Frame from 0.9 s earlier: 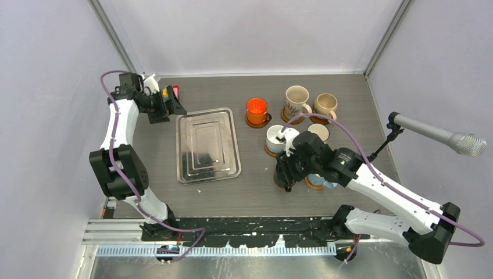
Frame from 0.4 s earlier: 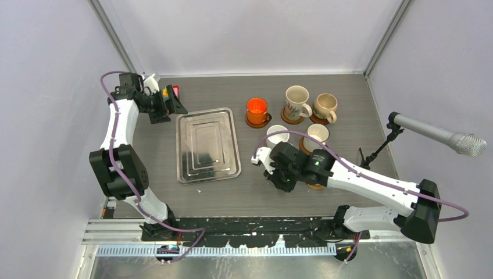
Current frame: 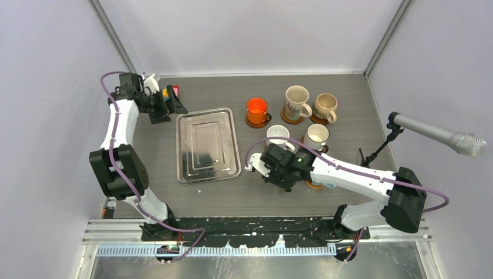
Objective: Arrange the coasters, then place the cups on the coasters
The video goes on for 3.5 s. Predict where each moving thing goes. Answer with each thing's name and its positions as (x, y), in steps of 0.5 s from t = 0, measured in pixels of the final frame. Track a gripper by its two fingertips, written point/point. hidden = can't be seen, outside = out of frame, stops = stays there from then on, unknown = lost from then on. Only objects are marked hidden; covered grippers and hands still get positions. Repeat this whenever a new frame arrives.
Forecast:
robot's left gripper: (171, 119)/(187, 111) (171, 120)/(187, 112) (167, 123)/(185, 117) (164, 141)/(181, 139) (176, 145)/(188, 145) (178, 152)/(185, 152) (180, 158)/(186, 158) (172, 148)/(189, 153)
robot's right gripper: (281, 183)/(281, 182) (287, 186)/(288, 184) (275, 183)/(278, 172) (263, 145)/(272, 134) (274, 127)/(284, 118) (279, 123)/(290, 115) (279, 122)/(291, 114) (281, 120)/(294, 112)

